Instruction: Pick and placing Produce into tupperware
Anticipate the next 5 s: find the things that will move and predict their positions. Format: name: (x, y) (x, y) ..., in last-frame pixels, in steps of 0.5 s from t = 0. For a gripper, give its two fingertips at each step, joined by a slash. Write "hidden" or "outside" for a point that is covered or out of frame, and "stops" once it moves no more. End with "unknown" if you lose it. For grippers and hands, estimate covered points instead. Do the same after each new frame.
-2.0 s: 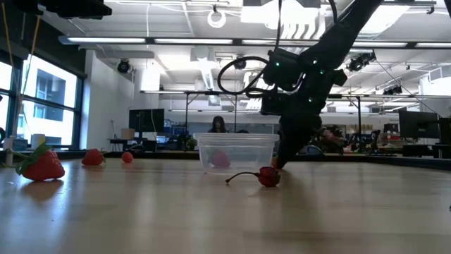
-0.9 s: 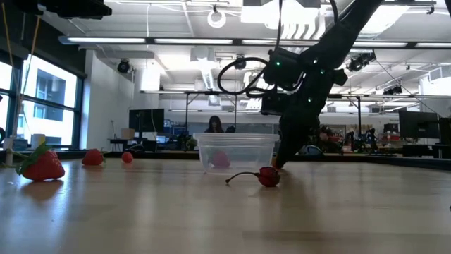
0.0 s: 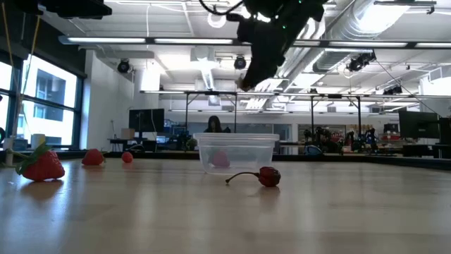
small red berry: (242, 84) (235, 129) (238, 146) (240, 160) stops
robot's right gripper: (242, 95)/(242, 98) (236, 144)/(235, 146) (240, 171)/(239, 171) (239, 171)/(238, 171) (240, 170)/(238, 170) (236, 135)/(235, 137) (248, 85)/(250, 91) (310, 56)/(307, 63) outside outside outside

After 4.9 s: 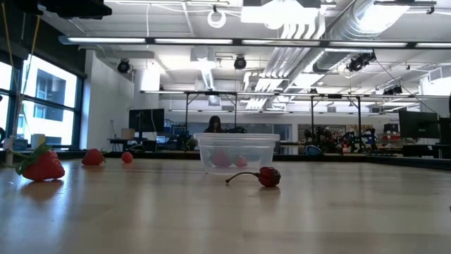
robot's right gripper: outside outside outside (416, 13)/(395, 48) outside/(432, 173) outside outside outside outside outside outside

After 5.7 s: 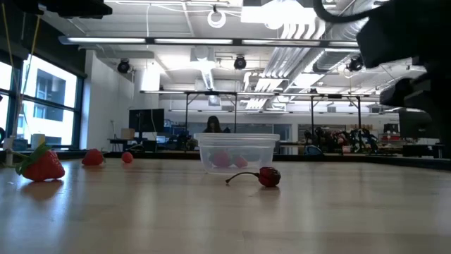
dark cherry: hidden hidden (216, 42) (231, 99) (242, 126) (252, 153) (258, 160) stops
red strawberry: (221, 159) (221, 159) (221, 159) (221, 159) (224, 159) (227, 159) (230, 159) stops
robot's right gripper: outside (322, 44)/(311, 52) (220, 3)/(219, 10) (224, 111)/(227, 114) (239, 138)/(241, 141) (246, 166)/(246, 167) (250, 168)/(250, 169) (252, 169)/(253, 170) (239, 144)/(240, 145) (237, 140)/(239, 142) (241, 141)/(243, 143)

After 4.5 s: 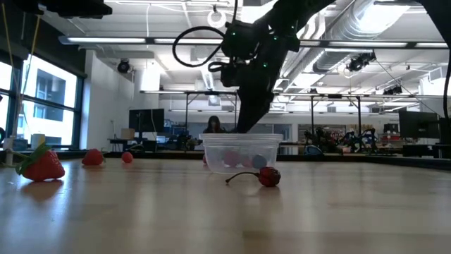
red strawberry: (232, 159) (232, 159) (234, 159) (235, 159) (231, 159) (225, 159) stops
robot's right gripper: (237, 140)/(239, 142) (241, 141)/(243, 143) (267, 142)/(268, 143) (296, 144)/(296, 144) (285, 153)/(285, 153) (275, 157)/(275, 157) (275, 155)/(275, 155) (285, 89)/(285, 89) outside outside outside

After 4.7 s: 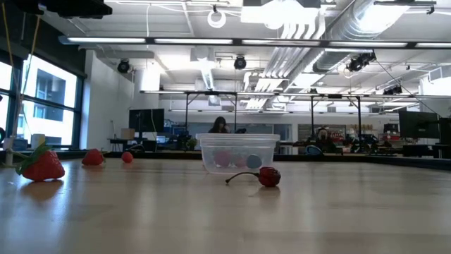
red pepper with long stem: (268, 176) (268, 176) (268, 176) (268, 176) (268, 176) (268, 176) (268, 176) (268, 176) (254, 151) (230, 108) (227, 102)
robot's right gripper: outside (235, 34)/(240, 43) (252, 117)/(257, 120) (268, 159)/(272, 160) (276, 180)/(278, 179) (263, 177)/(266, 177) (263, 203)/(265, 200) (261, 203)/(264, 200) (262, 202)/(264, 201) (221, 150)/(225, 152) (218, 54)/(222, 57)

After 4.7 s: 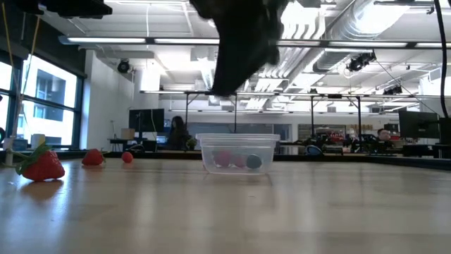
red pepper with long stem: (221, 90) (232, 109) (243, 128) (252, 144) (249, 149) (250, 153) (249, 158) (238, 160) stops
robot's right gripper: (218, 107)/(222, 109) (223, 60)/(227, 62) (236, 134)/(239, 135) (249, 159)/(253, 159) (245, 162)/(249, 162) (247, 169)/(252, 169) (247, 170)/(253, 170) (247, 169)/(254, 169) (229, 136)/(236, 137) (186, 104)/(192, 109) (196, 119)/(200, 121)

